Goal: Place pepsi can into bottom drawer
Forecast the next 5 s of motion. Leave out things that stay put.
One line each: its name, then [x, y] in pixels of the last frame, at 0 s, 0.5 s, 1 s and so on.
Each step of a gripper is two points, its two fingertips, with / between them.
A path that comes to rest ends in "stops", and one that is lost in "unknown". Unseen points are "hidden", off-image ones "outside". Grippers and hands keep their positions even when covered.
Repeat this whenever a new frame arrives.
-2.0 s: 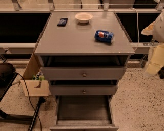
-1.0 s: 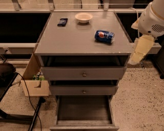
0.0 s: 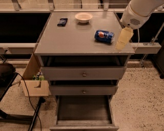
robot gripper: [118, 50]/[120, 21] [117, 45]/[121, 18] [114, 42]/[118, 16] [110, 40]/[114, 16] [106, 43]/[111, 19] [103, 45]/[108, 23] [101, 47]/[105, 25] [102, 46]/[106, 25] [102, 44]/[107, 25] stops

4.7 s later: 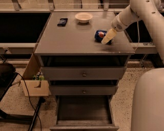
blue Pepsi can: [104, 37] [104, 37] [104, 37] [104, 37] [104, 37] [104, 36] [104, 35] [107, 34] [114, 36] [117, 43] [118, 48]
robot gripper: [103, 43]/[108, 25] [103, 44]/[108, 26] [103, 44]/[107, 27] [102, 44]/[107, 29] [102, 43]/[107, 30] [103, 42]/[106, 31] [104, 41]/[107, 31] [107, 40]/[110, 29] [114, 43]/[118, 31] [117, 50]/[121, 38] [118, 56]/[122, 43]

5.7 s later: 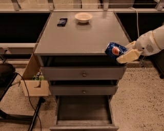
blue Pepsi can: [117, 52] [112, 62] [109, 67] [107, 70] [106, 74] [105, 78] [104, 80] [103, 88] [102, 96] [101, 101] [100, 105]
robot gripper: [118, 61]/[122, 48] [113, 71]/[118, 57] [110, 75]/[114, 61] [109, 78]/[112, 65] [108, 82]/[110, 68] [107, 86]/[108, 72] [107, 88]/[107, 74] [105, 95]/[105, 82] [105, 102]/[104, 91] [104, 107]/[103, 95] [104, 111]/[102, 100]

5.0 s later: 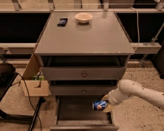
blue Pepsi can: [100, 105] [100, 106] [99, 106] [99, 108] [99, 108] [98, 110] [97, 112] [96, 114] [94, 112] stops
robot gripper: [104, 111]/[102, 100] [103, 111]/[101, 100] [102, 112]/[100, 101] [102, 113]/[100, 103] [102, 113]/[100, 103] [101, 115]/[99, 106] [100, 117]/[98, 108] [99, 118]/[98, 109] [96, 116]/[96, 107] stops

